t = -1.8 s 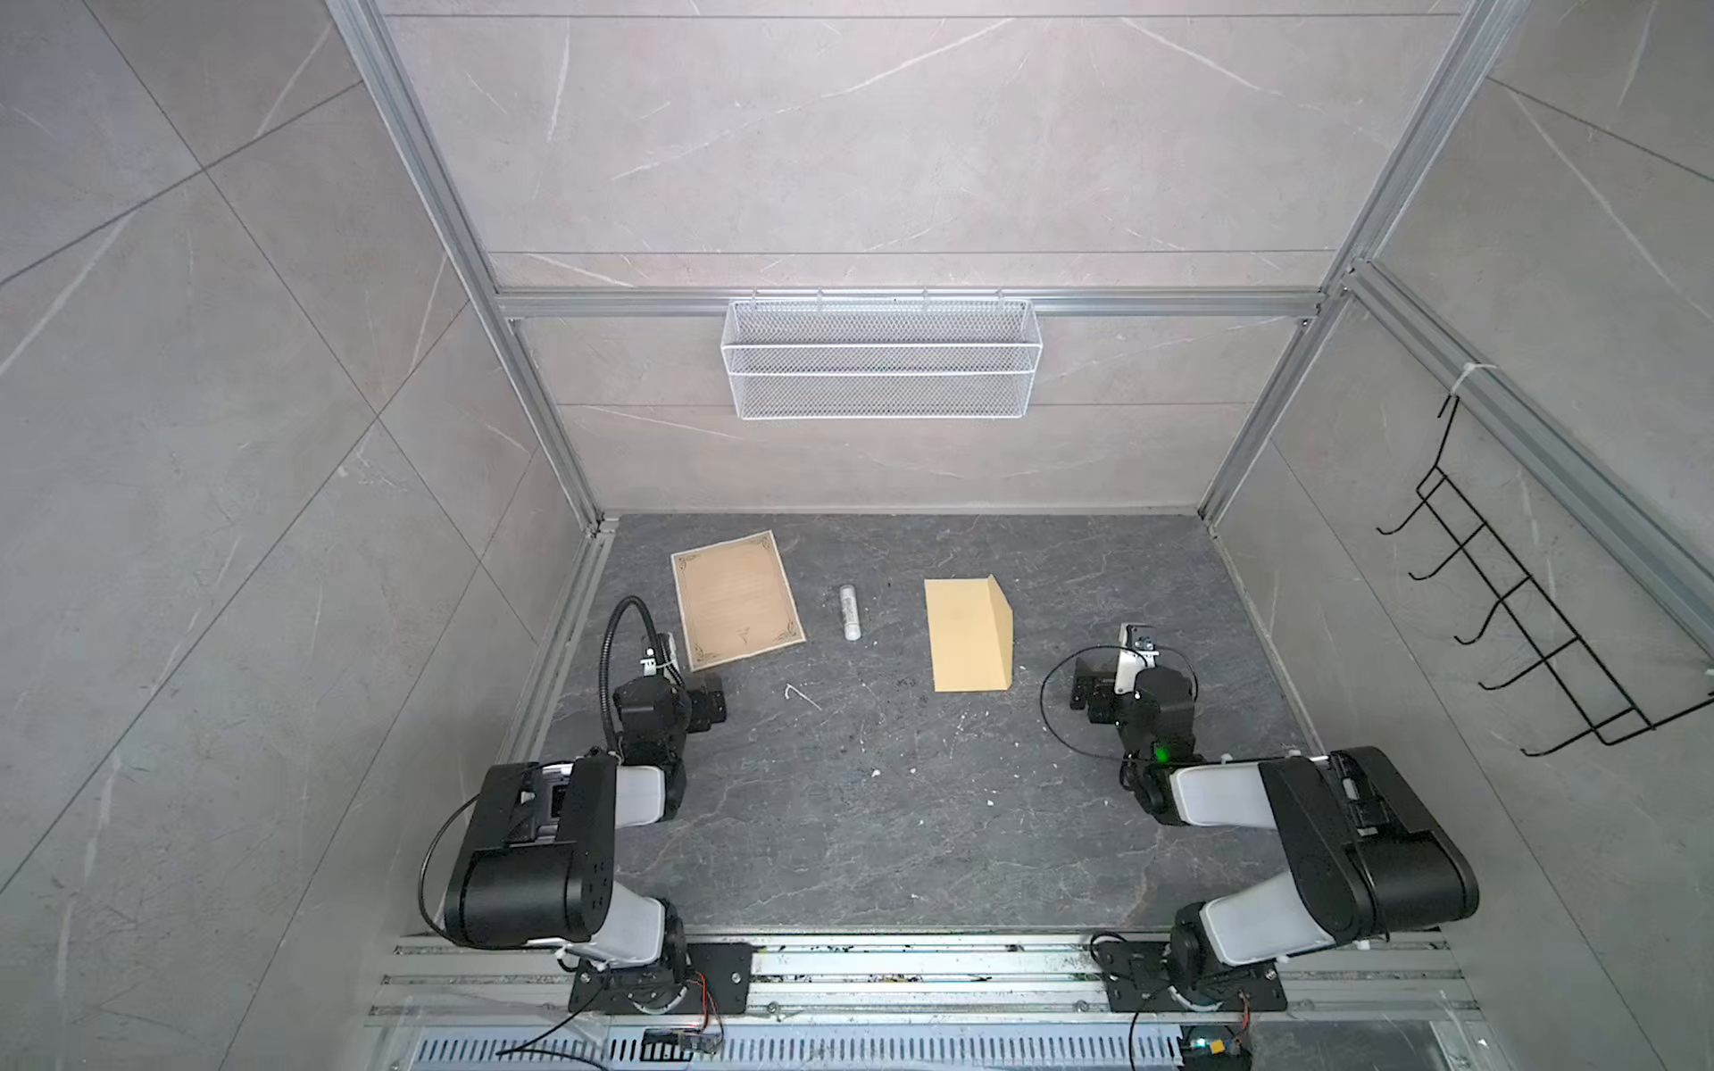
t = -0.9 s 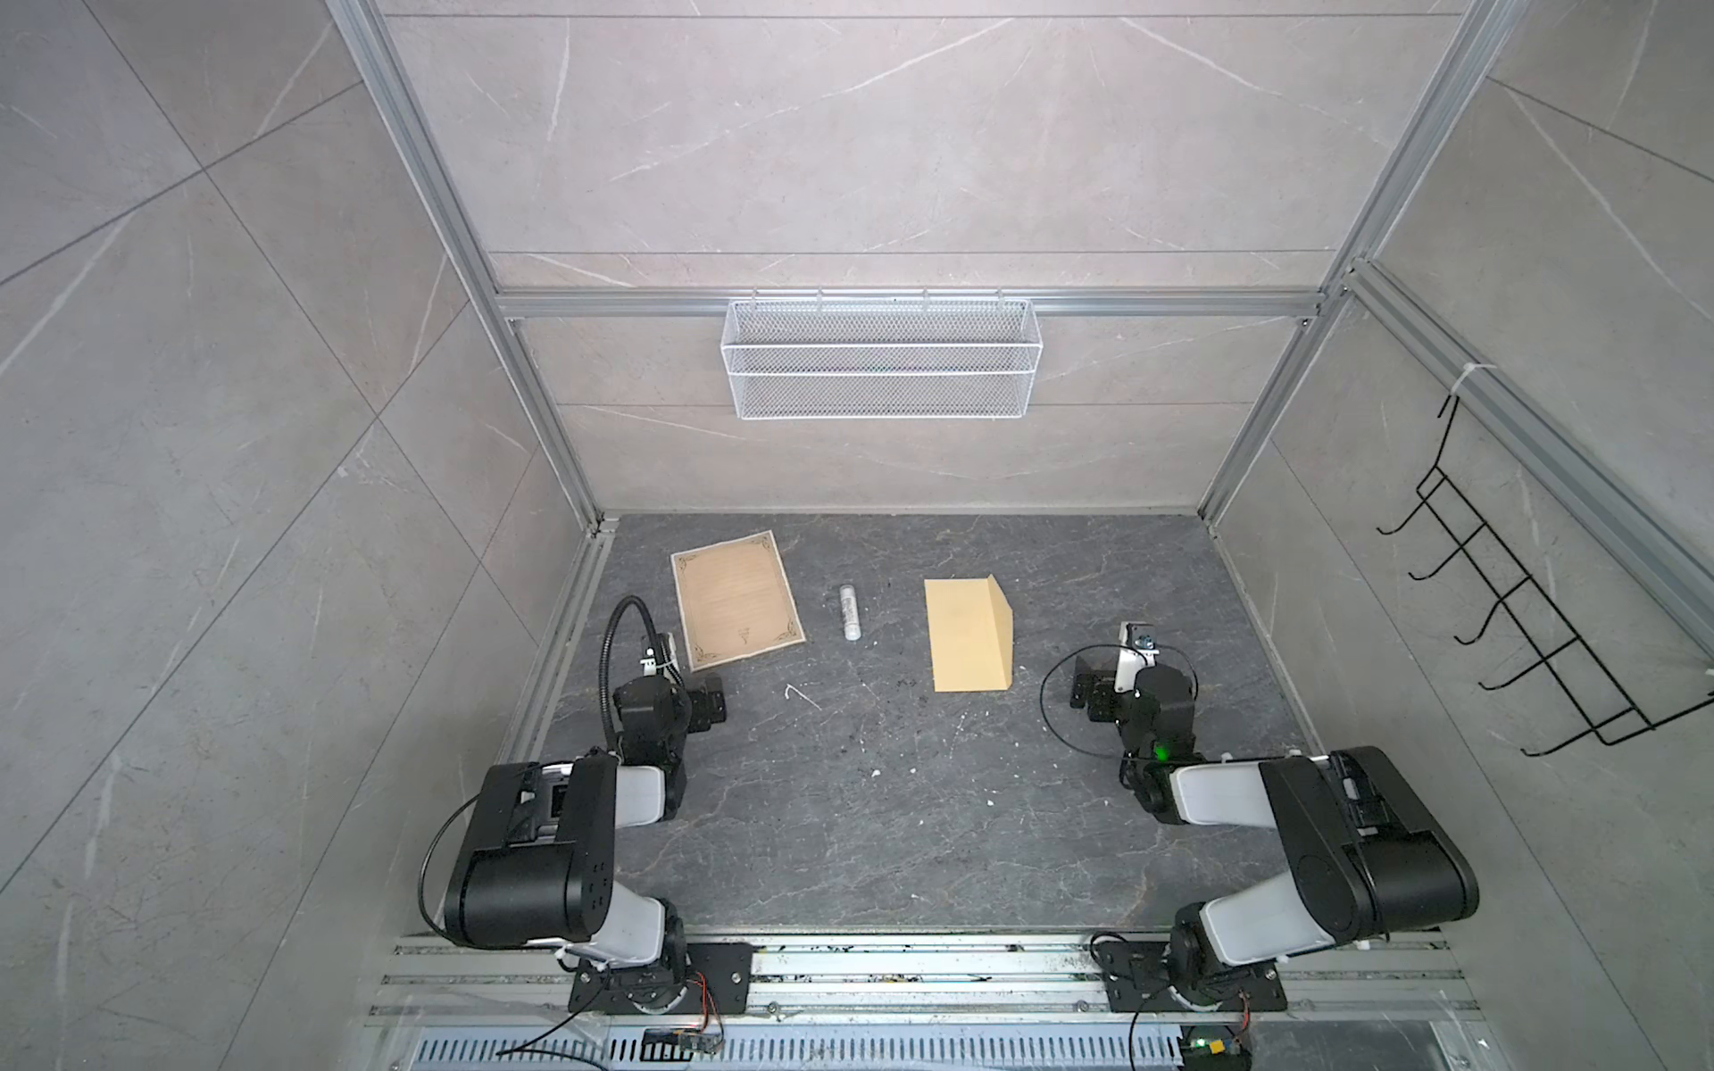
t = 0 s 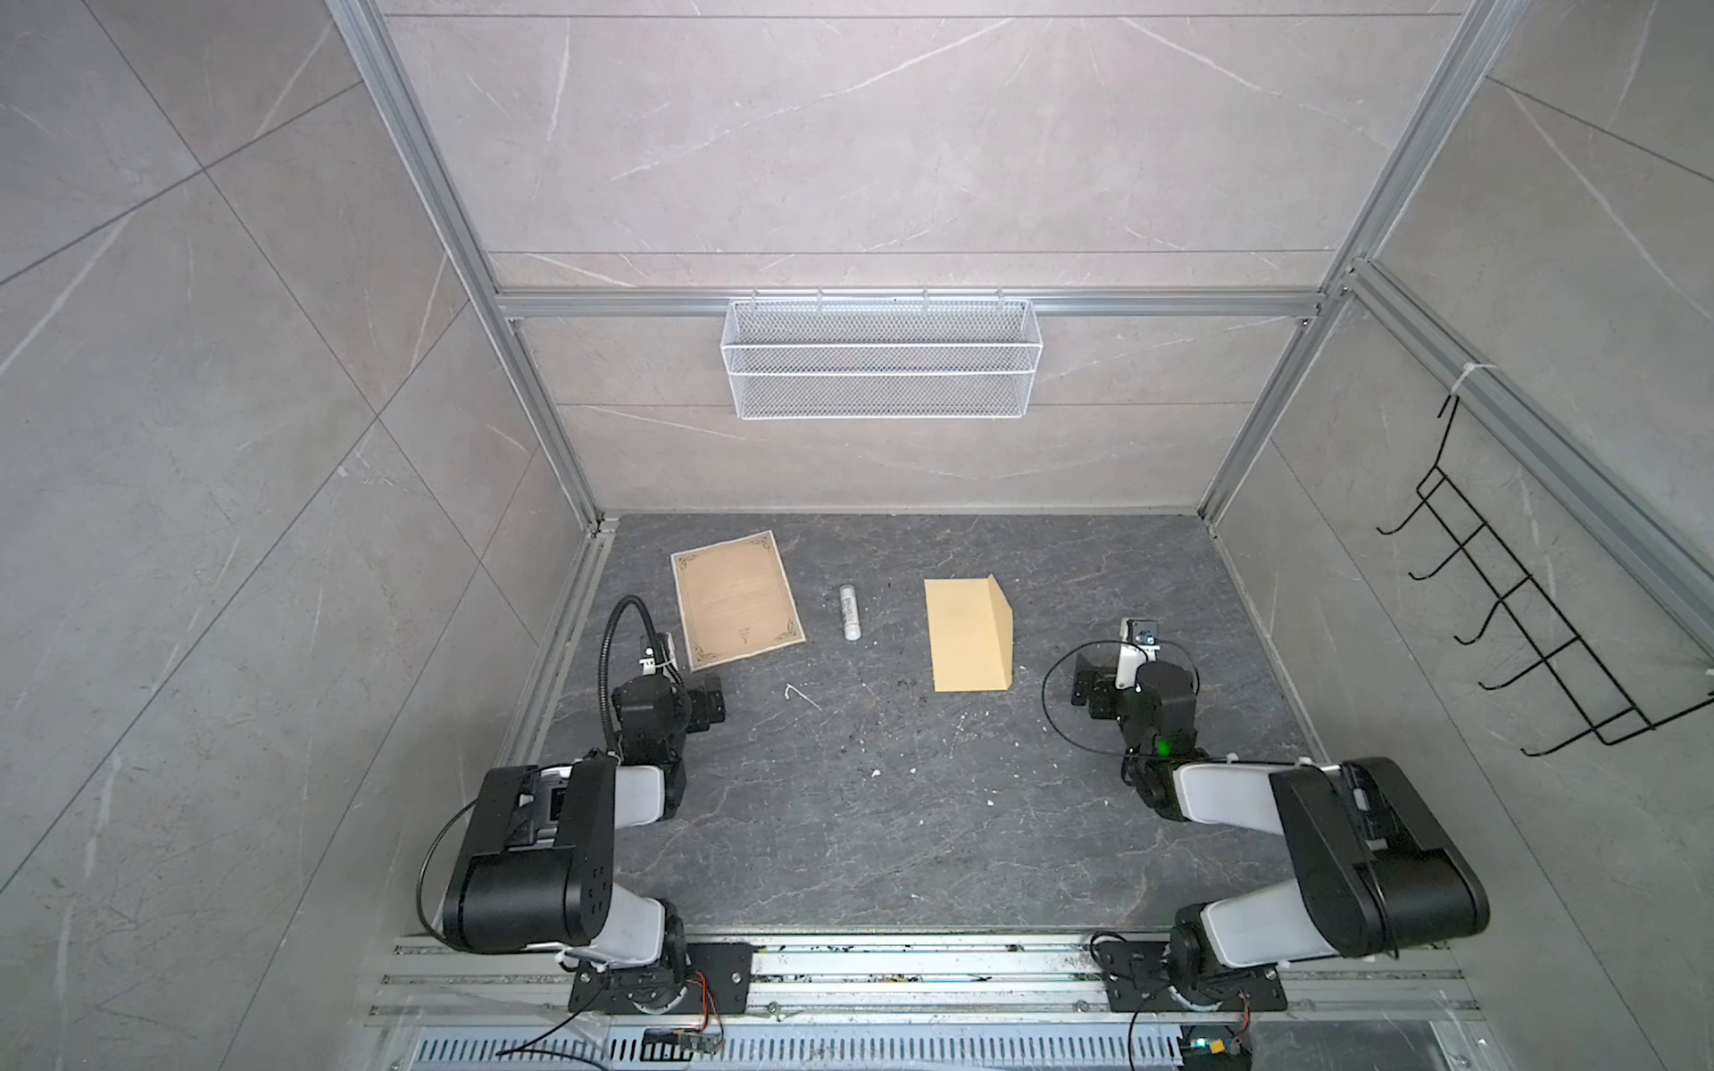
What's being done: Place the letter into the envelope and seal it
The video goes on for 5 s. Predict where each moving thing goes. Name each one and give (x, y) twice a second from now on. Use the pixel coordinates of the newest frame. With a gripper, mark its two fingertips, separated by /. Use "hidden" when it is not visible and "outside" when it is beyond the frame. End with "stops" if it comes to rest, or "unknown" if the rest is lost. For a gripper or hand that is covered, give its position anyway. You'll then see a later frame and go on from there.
tan and cream letter sheet: (737, 600) (737, 600) (737, 600) (737, 600) (737, 600) (737, 600) (737, 600) (739, 604) (773, 666) (809, 717) (821, 731)
left gripper: (723, 715)/(718, 683) (707, 679)/(690, 645) (689, 672)/(677, 640) (679, 665)/(680, 637) (680, 589)/(688, 562) (707, 557)/(718, 535) (734, 566)/(727, 544) (743, 585)/(731, 563) (782, 655)/(767, 630) (822, 683)/(807, 657) (824, 685)/(813, 657)
right gripper: (1074, 702)/(1079, 661) (1092, 675)/(1091, 625) (1082, 678)/(1070, 622) (1043, 693)/(1015, 637) (967, 707)/(929, 653) (940, 718)/(900, 669) (942, 718)/(904, 667) (947, 718)/(909, 669) (957, 728)/(921, 680) (976, 746)/(946, 698) (953, 768)/(931, 728)

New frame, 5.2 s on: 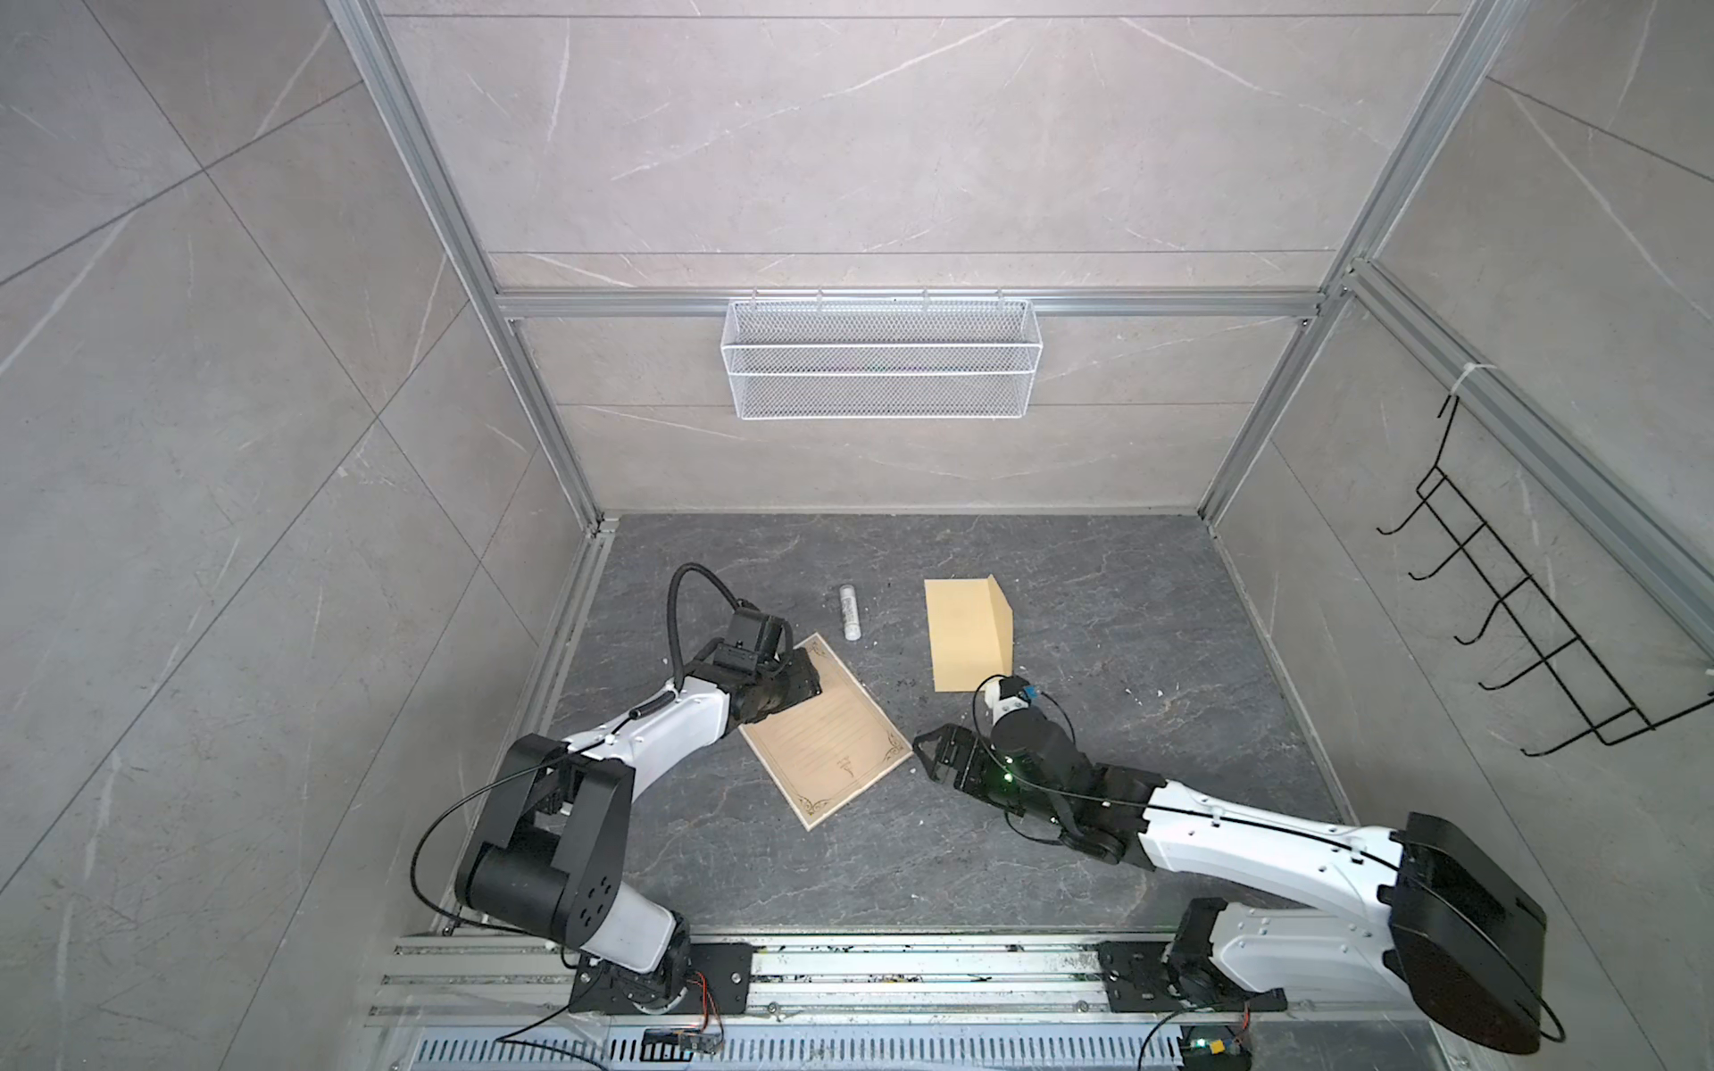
tan and cream letter sheet: (819, 731) (818, 730) (817, 729) (817, 727) (817, 723) (819, 721) (831, 705) (849, 681) (868, 656) (868, 667) (873, 677)
left gripper: (817, 688)/(806, 659) (815, 694)/(803, 664) (812, 699)/(799, 670) (811, 702)/(798, 672) (811, 702)/(798, 672) (810, 702)/(796, 672) (809, 693)/(798, 668) (809, 678)/(802, 661) (809, 664)/(806, 653) (857, 667)/(849, 661) (860, 677)/(852, 672)
right gripper: (932, 776)/(913, 742) (915, 773)/(897, 742) (898, 770)/(880, 742) (890, 760)/(873, 735) (884, 742)/(868, 723) (880, 742)/(870, 727) (888, 729)/(881, 716) (905, 707)/(898, 695) (921, 685)/(916, 675) (921, 669)/(916, 661) (927, 672)/(924, 664)

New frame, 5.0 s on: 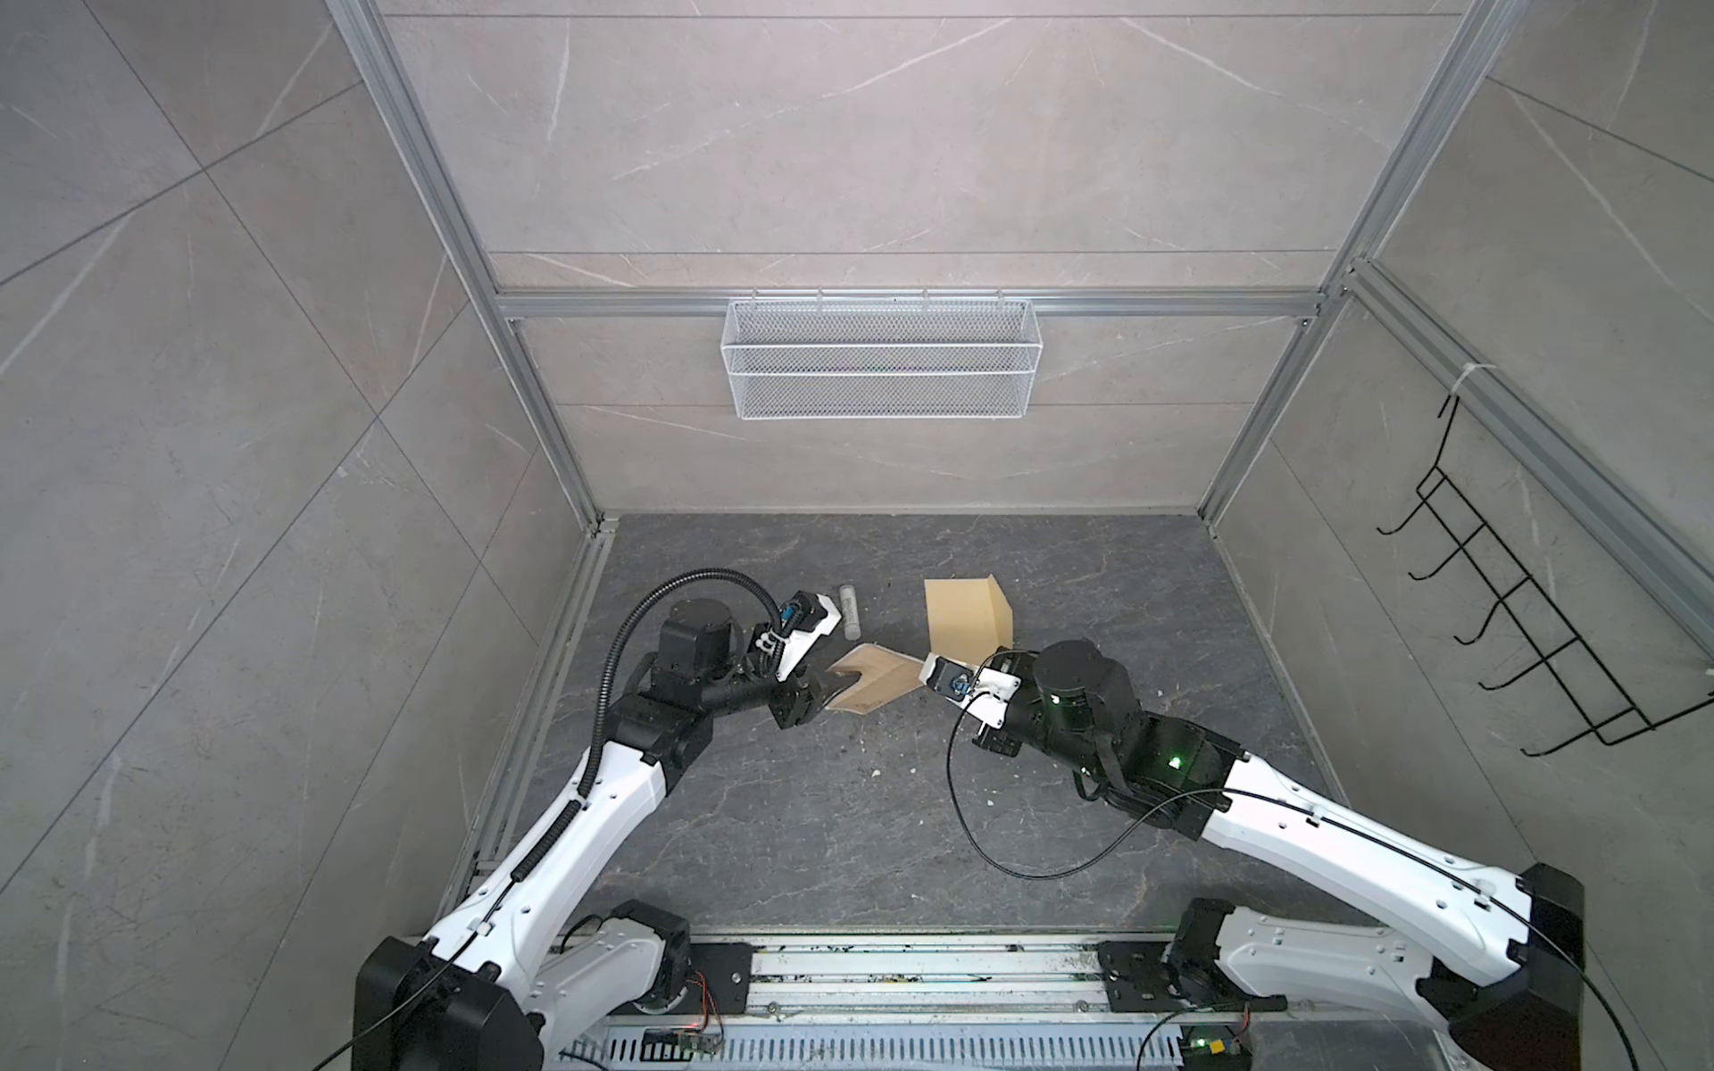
tan and cream letter sheet: (873, 677) (873, 674) (886, 691) (878, 720) (886, 742) (894, 738) (901, 733) (906, 734) (905, 738) (894, 747) (892, 758)
left gripper: (860, 677)/(852, 672) (858, 660)/(852, 655) (852, 653)/(846, 648) (857, 688)/(852, 680) (868, 704)/(862, 696) (868, 722)/(861, 691) (868, 739)/(860, 686) (878, 746)/(874, 687) (898, 741)/(897, 707) (899, 730)/(896, 722) (895, 736)/(892, 731)
right gripper: (927, 672)/(924, 664) (930, 672)/(930, 662) (951, 739)/(980, 643) (913, 752)/(937, 659) (905, 715)/(919, 691) (909, 716)/(918, 698) (913, 717)/(917, 705) (912, 727)/(912, 719) (905, 731)/(905, 723) (909, 737)/(909, 729) (927, 752)/(927, 744)

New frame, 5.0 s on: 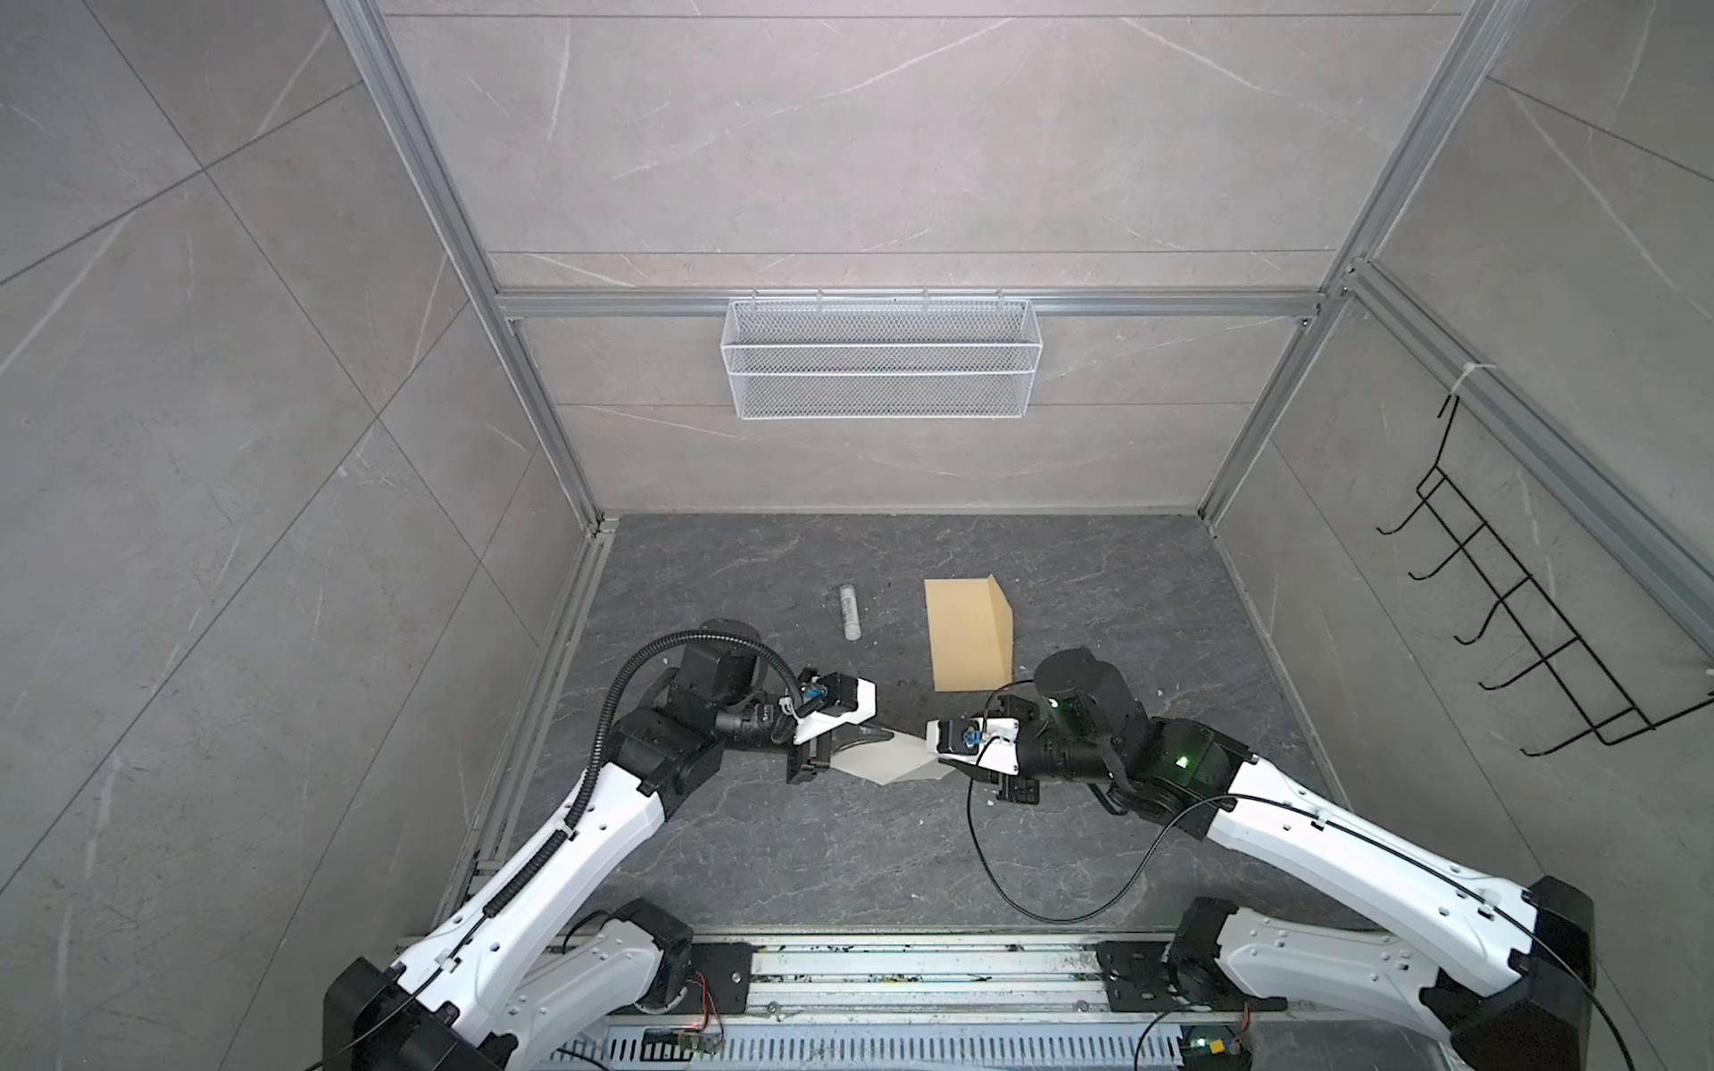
left gripper: (895, 736)/(892, 731) (891, 740)/(888, 734) (886, 740)/(883, 734) (881, 729)/(877, 722) (881, 725)/(876, 710) (888, 730)/(882, 698) (915, 750)/(910, 700) (926, 744)/(924, 716) (927, 744)/(927, 729) stops
right gripper: (927, 752)/(927, 744) (932, 755)/(932, 747) (932, 756)/(932, 748) (934, 759)/(934, 751) (935, 758)/(935, 750) (935, 751)/(935, 743) (932, 750)/(932, 742) (932, 750)/(932, 742) (941, 754)/(945, 729) (953, 760)/(961, 712) (932, 760)/(935, 715)

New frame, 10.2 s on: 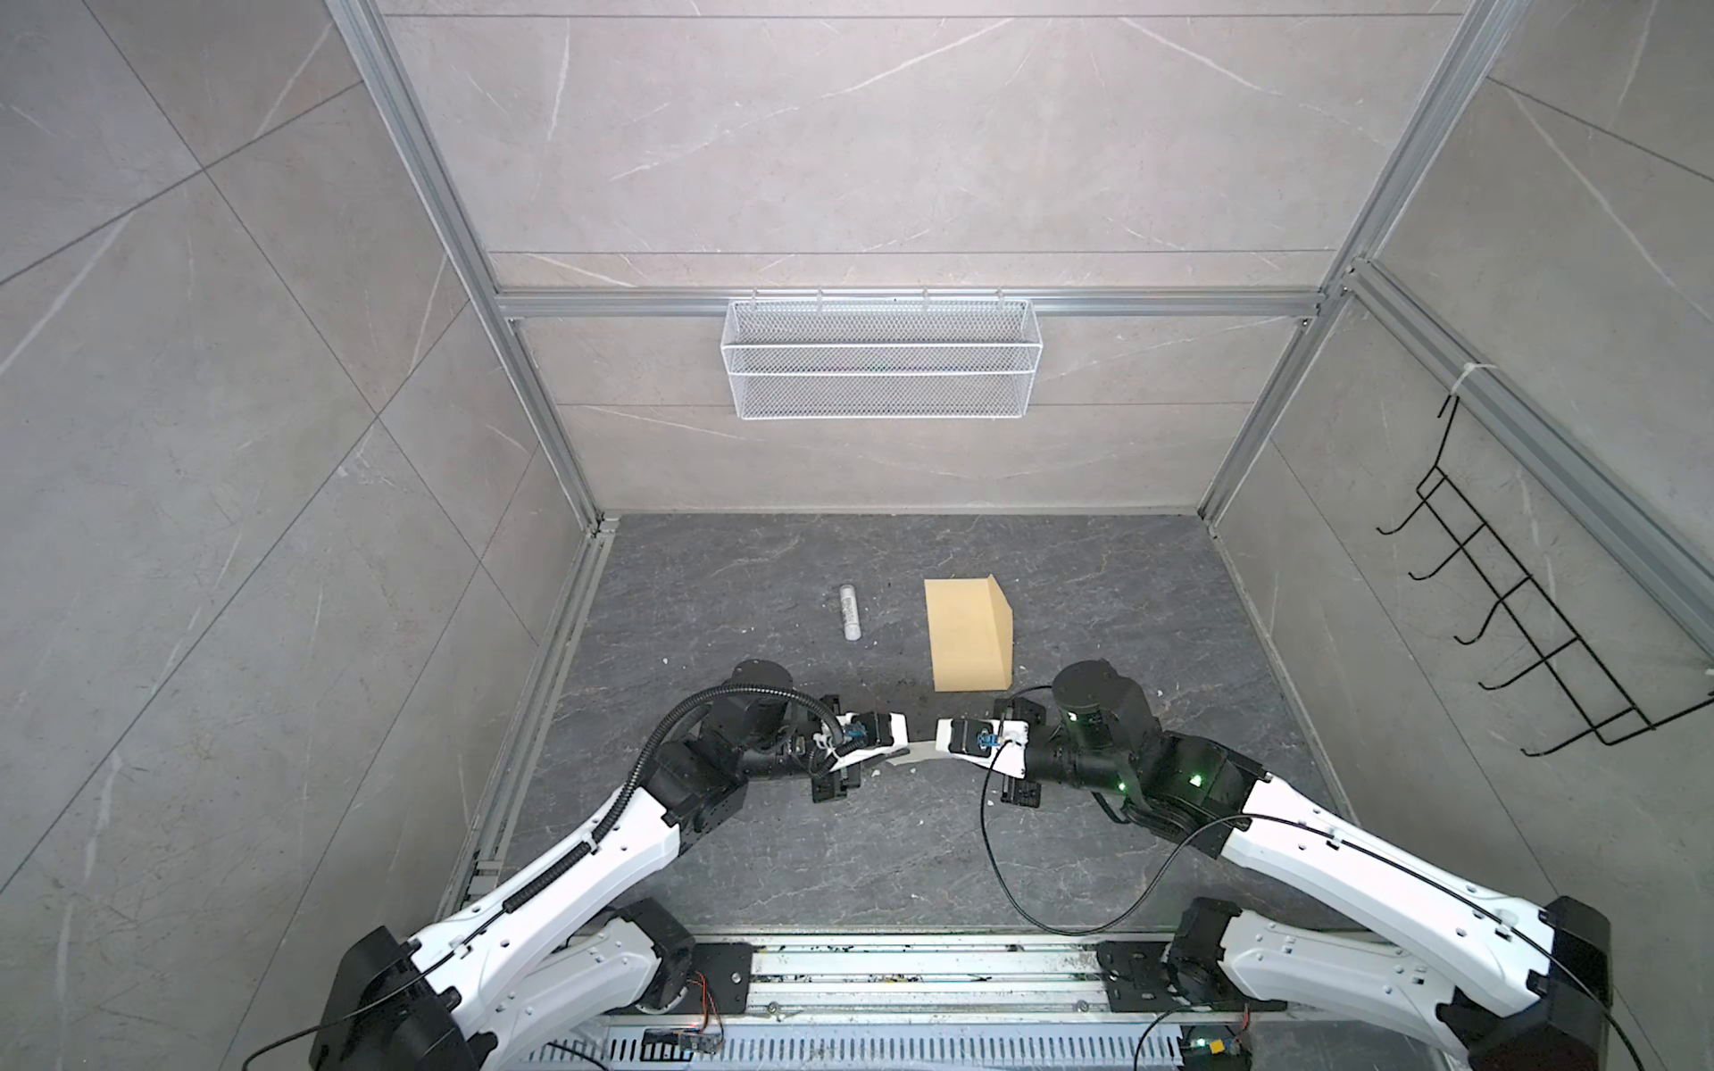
tan and cream letter sheet: (913, 750) (902, 716) (876, 685) (850, 668) (853, 665) (854, 660) (859, 651) (870, 641) (889, 625) (909, 617) (913, 613)
yellow-brown envelope: (969, 635) (969, 635) (969, 635) (969, 635) (968, 635) (964, 649) (944, 689) (919, 710) stops
left gripper: (908, 747)/(908, 739) (891, 715)/(888, 707) (863, 682)/(858, 675) (837, 659)/(831, 654) (839, 654)/(834, 649) (841, 649)/(836, 643) (846, 639)/(840, 634) (854, 628)/(849, 623) (866, 615)/(861, 609) (882, 609)/(876, 601) (884, 605)/(878, 597)
right gripper: (935, 750)/(935, 739) (945, 701)/(955, 684) (968, 651)/(974, 623) (997, 620)/(991, 584) (998, 622)/(995, 592) (994, 633)/(990, 604) (981, 669)/(978, 637) (960, 686)/(953, 654) (956, 663)/(938, 634) (922, 626)/(938, 611) (913, 624)/(919, 613)

